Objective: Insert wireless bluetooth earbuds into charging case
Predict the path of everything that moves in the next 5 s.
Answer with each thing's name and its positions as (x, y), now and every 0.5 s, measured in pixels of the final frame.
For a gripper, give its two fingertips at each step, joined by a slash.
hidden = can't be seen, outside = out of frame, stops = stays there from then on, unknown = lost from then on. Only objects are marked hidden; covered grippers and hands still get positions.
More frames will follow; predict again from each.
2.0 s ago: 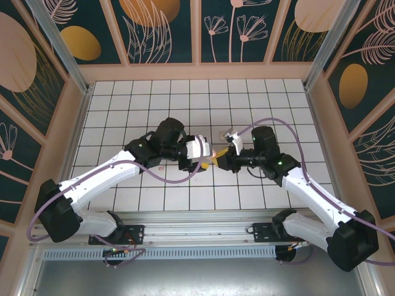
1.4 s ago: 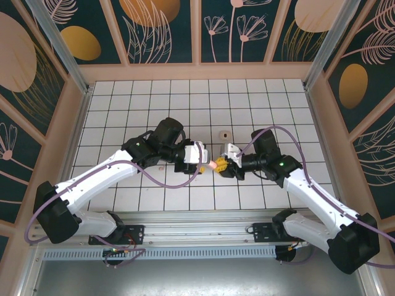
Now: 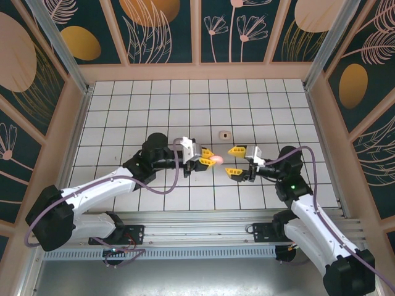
pink charging case: (215, 160) (217, 159) (218, 159) (216, 161) (213, 164) (212, 164) (212, 163) (212, 162) (207, 155) (188, 142) (166, 136)
robot's left gripper: (214, 156)/(215, 160) (217, 152)/(217, 156) (217, 155)/(217, 158) (216, 149)/(217, 161) (207, 155)/(208, 167) (208, 159)/(208, 170) (209, 161)/(208, 167) (209, 161)/(209, 165) (209, 159)/(209, 163) (185, 140)/(186, 142) (165, 142)/(167, 143)
robot's right gripper: (225, 169)/(228, 154) (223, 170)/(224, 155) (221, 166)/(221, 158) (220, 158)/(220, 154) (216, 167)/(216, 163) (213, 169)/(212, 165) (212, 167)/(212, 163) (214, 164)/(214, 155) (218, 153)/(220, 142) (219, 135)/(223, 130) (201, 141)/(208, 143)

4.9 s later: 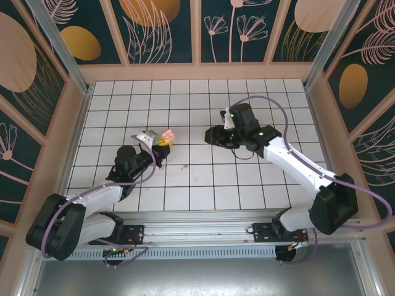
pink charging case: (168, 136) (161, 135) (153, 133) (150, 132) (149, 131) (158, 133) (172, 137) (186, 140) (192, 142) stops
pink earbud: (185, 167) (185, 167) (185, 167) (185, 167) (185, 167) (188, 161) (193, 152) (198, 142) (198, 138) stops
robot's left gripper: (168, 139)/(170, 140) (155, 137)/(157, 137) (153, 136)/(156, 137) (150, 134)/(153, 135) (150, 134)/(152, 134) (152, 134)/(154, 135) (167, 140)/(169, 142) (187, 144)/(188, 147) (192, 145)/(193, 147) stops
robot's right gripper: (205, 138)/(212, 139) (184, 154)/(192, 155) (180, 162)/(187, 163) (182, 166)/(188, 166) (183, 166)/(188, 167) (184, 165)/(187, 166) (195, 153)/(198, 153) (202, 139)/(205, 138) (199, 137)/(201, 135) (198, 139)/(200, 137) (198, 140)/(200, 138)

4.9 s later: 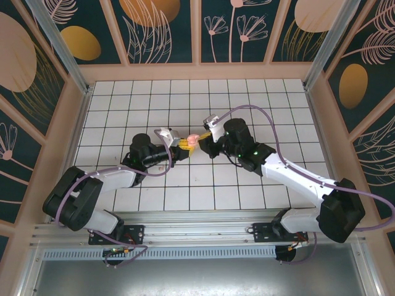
robot's right gripper: (198, 140)/(200, 138) (197, 142)/(200, 139) (195, 144)/(202, 136) (206, 136)/(212, 131) (202, 141)/(208, 137) (201, 138)/(204, 133) (203, 141)/(207, 131) (202, 151)/(204, 141) (199, 149)/(200, 142) (198, 149)/(199, 143) (197, 149)/(198, 144)

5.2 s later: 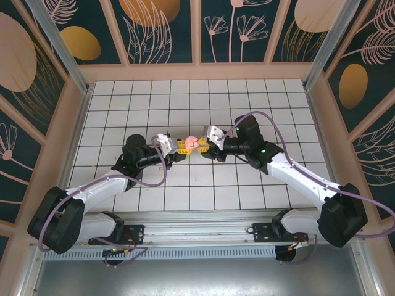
pink charging case: (191, 142) (191, 142) (191, 142) (191, 142) (189, 140) (175, 134) (145, 129) (136, 129) (132, 130) stops
pink earbud: (195, 144) (195, 144) (195, 144) (194, 144) (192, 141) (177, 136) (147, 129) (138, 129) (134, 130) stops
robot's left gripper: (190, 145)/(191, 148) (190, 144)/(191, 147) (190, 144)/(191, 147) (190, 144)/(191, 147) (189, 144)/(190, 147) (177, 135)/(179, 137) (146, 132)/(149, 132) (138, 132)/(140, 132) (133, 133)/(135, 132) stops
robot's right gripper: (197, 150)/(198, 144) (199, 148)/(200, 144) (198, 147)/(199, 143) (196, 147)/(196, 143) (195, 148)/(196, 144) (198, 138)/(200, 133) (175, 149)/(178, 143) (169, 158)/(166, 151) (163, 162)/(158, 156) (160, 171)/(156, 166) (162, 174)/(158, 170)

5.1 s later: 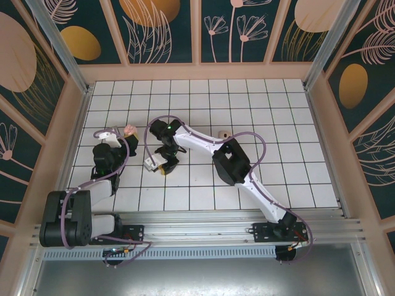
pink charging case: (130, 131) (130, 131) (131, 130) (151, 134) (170, 137) (186, 137) (197, 137) stops
pink earbud: (132, 131) (132, 131) (133, 130) (153, 134) (172, 138) hidden hidden hidden hidden hidden (197, 137)
robot's left gripper: (131, 133)/(134, 133) (132, 134)/(134, 133) (133, 133)/(135, 133) (142, 132)/(145, 132) (169, 139)/(171, 141) (194, 141)/(196, 144) (199, 141)/(200, 143) (199, 140)/(200, 143) (198, 140)/(199, 142) stops
robot's right gripper: (162, 174)/(158, 170) (163, 172)/(159, 168) (162, 170)/(160, 167) (174, 159)/(173, 156) (189, 151)/(189, 148) (197, 139)/(198, 137) (197, 137)/(198, 134) (198, 137)/(199, 134) stops

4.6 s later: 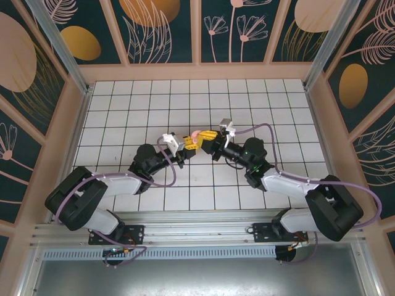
pink charging case: (196, 136) (195, 135) (195, 136) (195, 139) (194, 139) (194, 139) (194, 140) (194, 141) (194, 142) stops
pink earbud: hidden (198, 139) (199, 139) (200, 141) (199, 143) (197, 144) stops
robot's left gripper: (197, 139)/(199, 142) (196, 138)/(197, 141) (195, 138)/(197, 140) (193, 140)/(195, 143) (193, 140)/(194, 143) (192, 140)/(194, 143) (192, 142)/(194, 145) (191, 143)/(193, 145) (192, 143)/(193, 146) (192, 145)/(193, 147) (192, 146)/(194, 149)
robot's right gripper: (199, 137)/(200, 135) (199, 139)/(201, 137) (199, 139)/(201, 137) (202, 141)/(204, 138) (200, 144)/(202, 142) (199, 144)/(201, 143) (198, 144)/(200, 143) (197, 144)/(198, 143) (195, 144)/(197, 142) (195, 146)/(197, 144) (195, 148)/(196, 145)

